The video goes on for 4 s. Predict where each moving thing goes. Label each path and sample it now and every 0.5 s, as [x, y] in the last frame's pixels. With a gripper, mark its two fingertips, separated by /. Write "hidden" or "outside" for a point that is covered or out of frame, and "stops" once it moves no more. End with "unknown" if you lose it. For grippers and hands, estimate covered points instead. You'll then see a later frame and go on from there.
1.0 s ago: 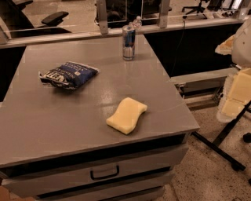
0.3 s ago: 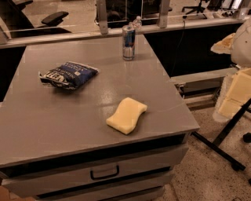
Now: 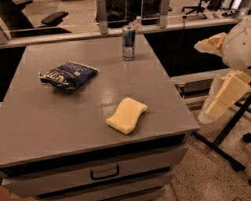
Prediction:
yellow sponge: [127, 115] [127, 115] [127, 115] [127, 115] [127, 115] [127, 115] [127, 115] [125, 112] [122, 105]
robot gripper: [196, 46]/[202, 120] [178, 48]/[184, 127] [165, 52]/[168, 132] [158, 55]/[158, 133] [156, 56]/[153, 131] [154, 56]/[149, 128] [150, 56]/[142, 122] [136, 57]/[129, 110] [132, 55]/[125, 104]

